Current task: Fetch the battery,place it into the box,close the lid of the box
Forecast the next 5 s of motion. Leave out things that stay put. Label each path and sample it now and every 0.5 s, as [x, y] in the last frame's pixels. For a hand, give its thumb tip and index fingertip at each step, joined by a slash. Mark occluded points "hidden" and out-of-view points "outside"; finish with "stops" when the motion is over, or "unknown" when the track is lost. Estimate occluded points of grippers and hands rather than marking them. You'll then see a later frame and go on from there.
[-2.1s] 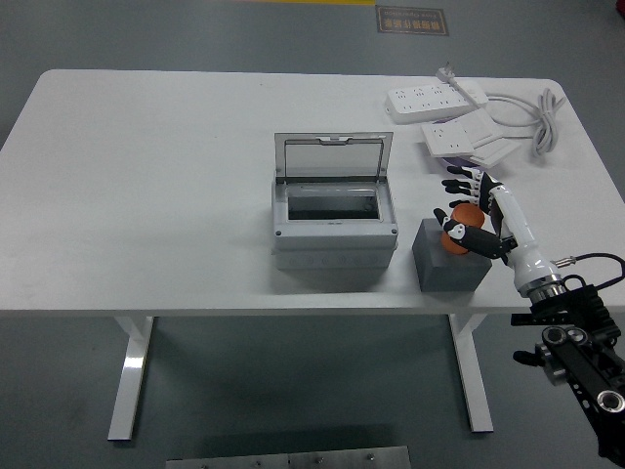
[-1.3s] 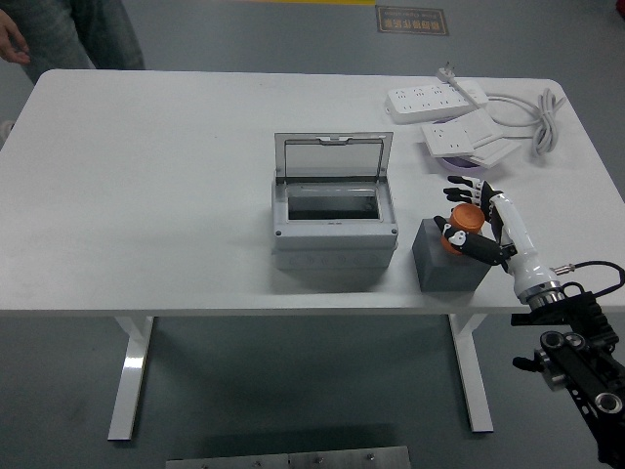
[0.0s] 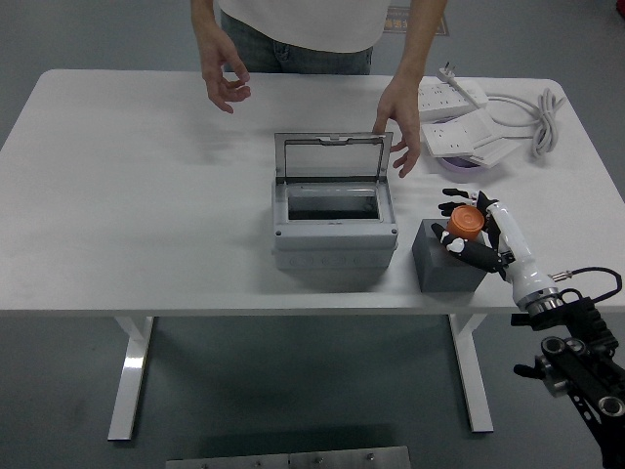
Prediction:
orange cylindrical battery: [462, 231] [465, 237] [466, 236] [467, 236] [469, 239] [471, 229] [478, 196] [461, 165] [419, 164] [375, 177] [349, 188]
gray block with round hole: [449, 256] [451, 264] [451, 264] [452, 264] [457, 269] stops
black and white robot hand: [434, 226]/[444, 191] [437, 223]/[441, 200] [445, 223]/[443, 206] [447, 226]/[445, 215] [448, 226]/[446, 214] [448, 213]/[446, 201] [453, 182]/[450, 169] [427, 158]/[424, 149] [383, 163]/[380, 155] [340, 178]/[338, 168] [314, 190]/[311, 181]
human hand on the left: [246, 79]/[231, 111] [294, 171]/[270, 202] stops
human hand on the right: [375, 141]/[401, 176] [365, 169]/[393, 193] stops

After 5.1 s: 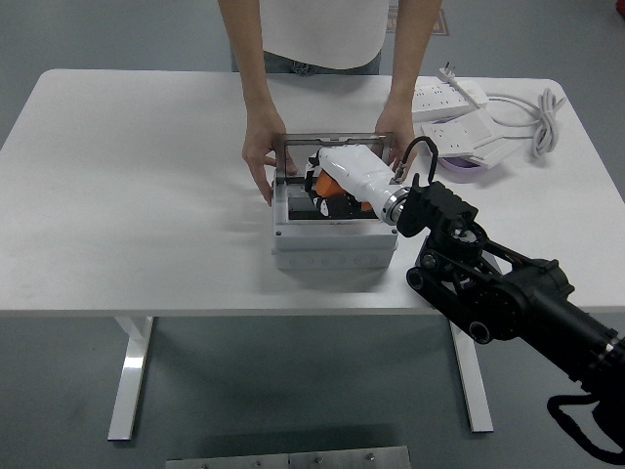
orange cylindrical battery: [345, 190] [343, 186] [344, 190] [345, 191] [326, 218] stops
black and white robot hand: [310, 192]/[307, 184] [308, 186]/[305, 177] [309, 190]/[306, 181] [307, 190]/[303, 178] [295, 200]/[303, 181] [295, 198]/[311, 177] [331, 191]/[347, 173] [337, 158]/[353, 142] [340, 115]/[355, 100] [332, 102]/[346, 89] [321, 96]/[338, 81]

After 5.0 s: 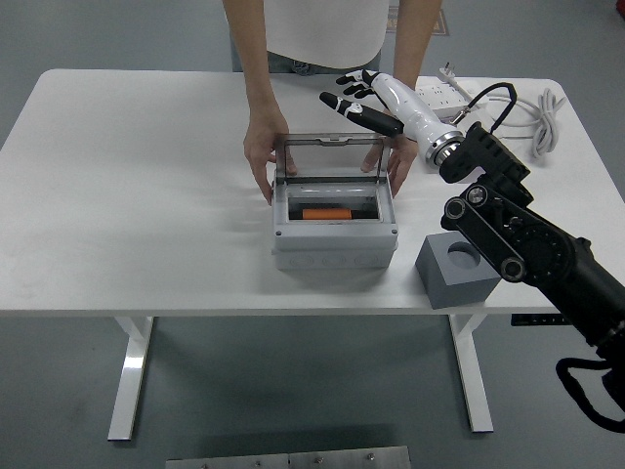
transparent hinged box lid: [332, 157] [332, 158] [333, 161] [333, 164] [333, 167] [333, 168] [333, 170] [333, 174] [334, 178] [334, 192] [334, 208]
black and white robot hand: [321, 96]/[338, 81] [315, 127]/[331, 111] [316, 149]/[331, 131] [317, 155]/[332, 136] [316, 157]/[331, 136] [317, 160]/[333, 141] [320, 159]/[338, 141] [324, 160]/[341, 144] [328, 163]/[345, 150] [329, 167]/[345, 156] [332, 168]/[348, 158]

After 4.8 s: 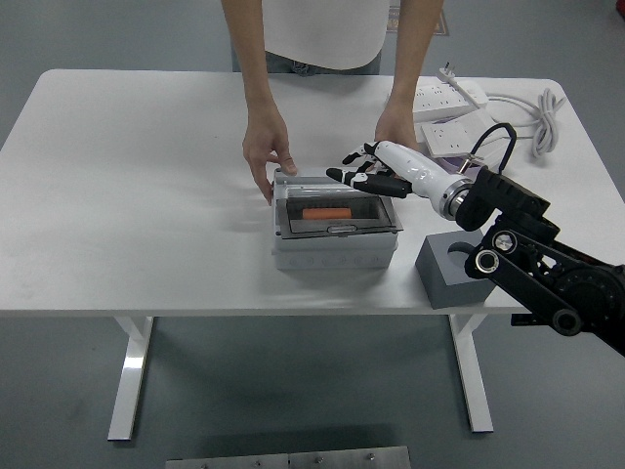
black and white robot hand: [328, 172]/[344, 161] [339, 163]/[355, 153] [403, 109]/[414, 103] [493, 51]/[473, 47] [576, 59]/[554, 52] [566, 81]/[563, 68] [553, 92]/[557, 74] [548, 91]/[597, 39] [571, 83]/[608, 39] [612, 69]/[603, 51] [617, 70]/[620, 37]
human hand on the left: [294, 173]/[270, 204] [285, 146]/[265, 183] [152, 41]/[162, 55] outside outside outside outside outside outside outside outside

